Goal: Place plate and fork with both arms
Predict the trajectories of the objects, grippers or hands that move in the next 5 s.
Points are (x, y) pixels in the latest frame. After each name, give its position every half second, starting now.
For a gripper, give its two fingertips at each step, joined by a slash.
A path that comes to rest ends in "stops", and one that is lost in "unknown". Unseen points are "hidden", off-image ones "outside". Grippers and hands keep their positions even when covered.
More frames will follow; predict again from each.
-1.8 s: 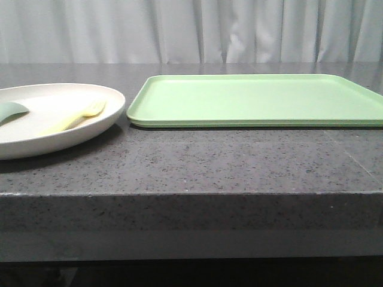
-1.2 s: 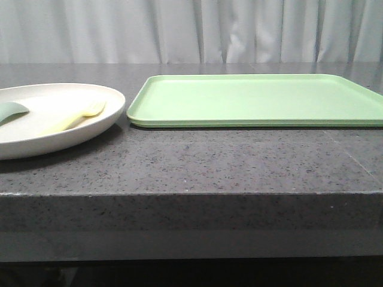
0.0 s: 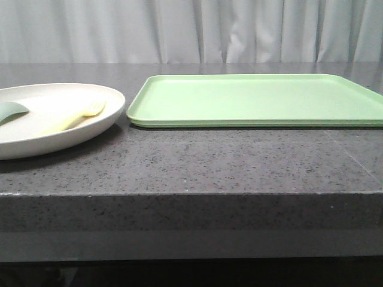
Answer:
cream round plate: (45, 120) (45, 120) (45, 120) (45, 120) (45, 120) (45, 120) (45, 120) (45, 121) (41, 122) (37, 121) (37, 119)
yellow plastic fork: (71, 120) (71, 120) (71, 120) (71, 120) (71, 120) (71, 120) (71, 120) (68, 121) (62, 123) (58, 121) (59, 119)

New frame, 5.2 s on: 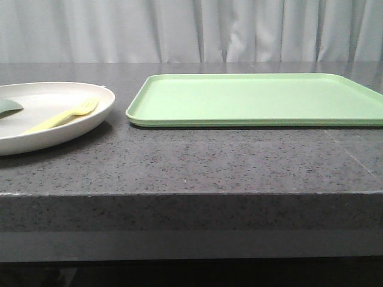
cream round plate: (36, 118) (38, 100) (48, 82) (98, 72) (212, 70) (251, 82) (258, 88) stops
yellow plastic fork: (60, 118) (63, 108) (83, 86) (140, 75) (244, 72) (279, 82) (285, 89) stops
grey-green spoon: (2, 109) (3, 90) (12, 79) (71, 71) (180, 70) (218, 82) (224, 86) stops
robot's left gripper: outside outside outside (30, 66)/(32, 65) (148, 65)/(149, 64) (188, 78)/(190, 77) (189, 84)/(190, 83) (186, 84)/(201, 75) (162, 44)/(170, 41) (143, 28)/(143, 28) outside

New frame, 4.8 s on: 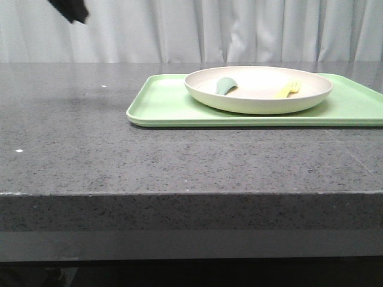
yellow plastic fork: (285, 91) (285, 91) (285, 91) (285, 91) (285, 91) (285, 91) (283, 91) (278, 89) (310, 85) (348, 80) (353, 95)
robot's left gripper: (77, 13)/(77, 13) outside outside outside stops
robot's right gripper: outside outside outside outside/(358, 3) (270, 60)/(311, 67) (258, 84)/(297, 90) (265, 86)/(290, 90) (275, 88)/(281, 89) (303, 50)/(309, 51) (350, 70)/(357, 70) (343, 91)/(361, 92)

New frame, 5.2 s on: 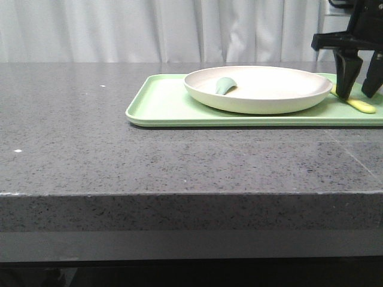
robot's right gripper: (342, 90)/(364, 92) (374, 7)/(381, 8) outside outside outside outside stops

